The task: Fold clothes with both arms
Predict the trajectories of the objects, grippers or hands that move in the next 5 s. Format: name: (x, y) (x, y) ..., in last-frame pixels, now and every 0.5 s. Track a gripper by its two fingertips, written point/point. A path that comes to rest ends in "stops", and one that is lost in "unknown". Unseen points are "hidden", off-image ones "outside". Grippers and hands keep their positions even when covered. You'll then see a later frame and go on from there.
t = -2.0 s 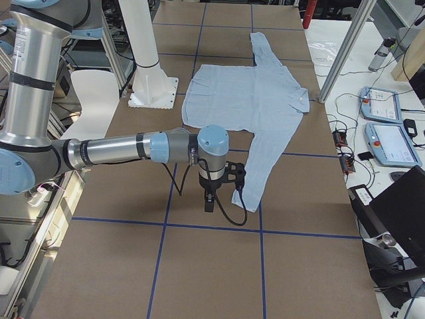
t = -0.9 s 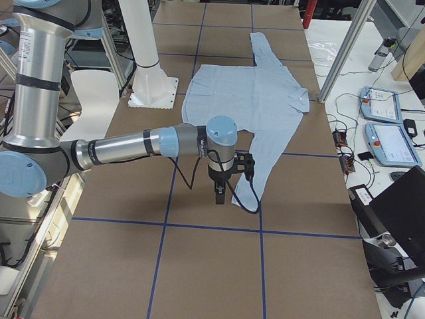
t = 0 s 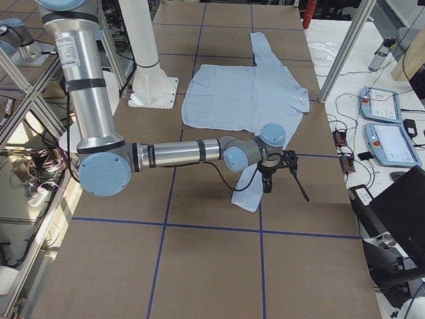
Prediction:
light blue shirt: (251, 108) (251, 108) (251, 108) (251, 108) (251, 107) (250, 105) (250, 104) (249, 100) (248, 99) stops
robot's right gripper: (263, 172)/(265, 190) (257, 188)/(256, 206) (251, 197)/(250, 212) (250, 202)/(249, 210) (252, 200)/(252, 200) (261, 171)/(261, 171) (267, 131)/(266, 131) (268, 99)/(268, 99) (264, 79)/(264, 79) (256, 72)/(256, 72) (251, 70)/(251, 70)

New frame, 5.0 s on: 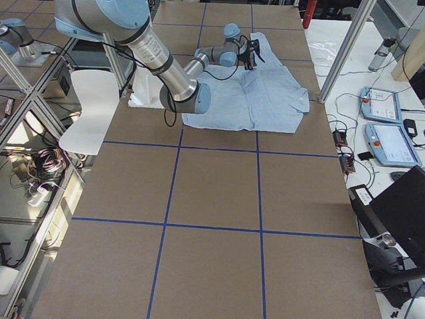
robot's left gripper: outside outside outside outside outside/(245, 1) (253, 5)/(250, 10) (253, 14)/(252, 20) (256, 22)/(256, 26) (257, 26)/(256, 31) (255, 30)/(254, 34) (254, 31)/(253, 36)
robot's right gripper: (251, 69)/(251, 70) (248, 65)/(249, 72) (251, 65)/(252, 76) (265, 72)/(266, 83) (271, 91)/(275, 104) (267, 119)/(272, 133) (260, 135)/(266, 151) stops

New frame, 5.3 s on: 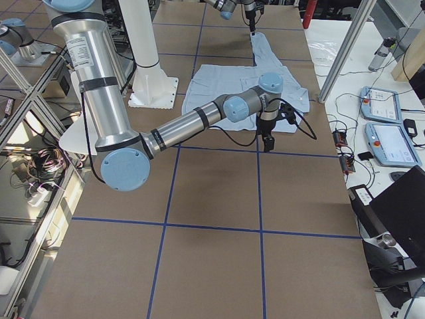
robot's left gripper: (254, 31)/(253, 36) (253, 32)/(252, 37) (253, 33)/(252, 37) (253, 35)/(253, 36) (256, 34)/(256, 35) (258, 44)/(258, 44) (254, 63)/(254, 63) (251, 75)/(251, 75) (244, 88)/(244, 88) (235, 98)/(235, 99) (230, 99)/(231, 102)

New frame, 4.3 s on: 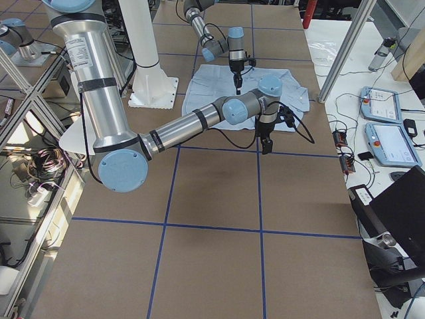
robot's left gripper: (238, 95)/(238, 95) (231, 100)/(232, 102) (228, 96)/(228, 99) (223, 76)/(221, 81) (219, 62)/(217, 68) (211, 60)/(210, 66) (205, 63)/(204, 69) (204, 67)/(204, 68) stops
robot's right gripper: (259, 137)/(264, 153) (259, 137)/(264, 153) (258, 133)/(262, 149) (238, 116)/(238, 131) (213, 110)/(211, 124) (199, 114)/(195, 127) (197, 115)/(193, 127) (197, 115)/(193, 127) (195, 114)/(191, 127) (192, 115)/(188, 127) (189, 119)/(185, 128)

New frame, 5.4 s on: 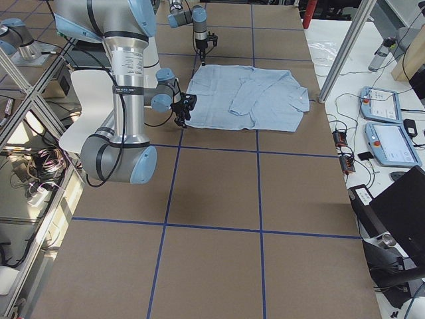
light blue shirt: (244, 99) (244, 99) (244, 99) (243, 98) (241, 97) (233, 97) (225, 96) (232, 97) (237, 99) stops
robot's left gripper: (204, 66)/(204, 66) (204, 66)/(204, 66) (204, 66)/(204, 66) (203, 66)/(203, 66) (196, 61)/(196, 61) (180, 42)/(180, 42) (191, 40)/(191, 40) (220, 40)/(220, 40) (238, 50)/(238, 50) (247, 61)/(247, 61) (253, 60)/(253, 60)
robot's right gripper: (188, 121)/(186, 128) (189, 122)/(186, 128) (190, 122)/(188, 127) (190, 124)/(190, 124) (186, 115)/(185, 115) (167, 96)/(167, 96) (183, 90)/(183, 90) (219, 87)/(219, 87) (245, 99)/(245, 99) (254, 115)/(254, 115) (261, 119)/(261, 119)

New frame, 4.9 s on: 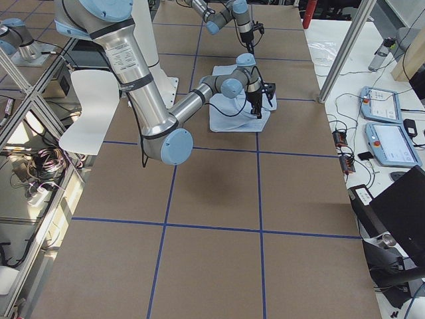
robot's left gripper: (252, 60)/(252, 60) (255, 61)/(255, 61) (255, 62)/(255, 63) (247, 56)/(247, 61) (233, 54)/(232, 59) (220, 60)/(220, 66) (217, 64)/(217, 69) (215, 67)/(215, 72) (216, 68)/(216, 72) stops
robot's right gripper: (259, 118)/(259, 118) (260, 125)/(260, 126) (257, 124)/(256, 127) (259, 117)/(258, 127) (261, 120)/(264, 132) stops

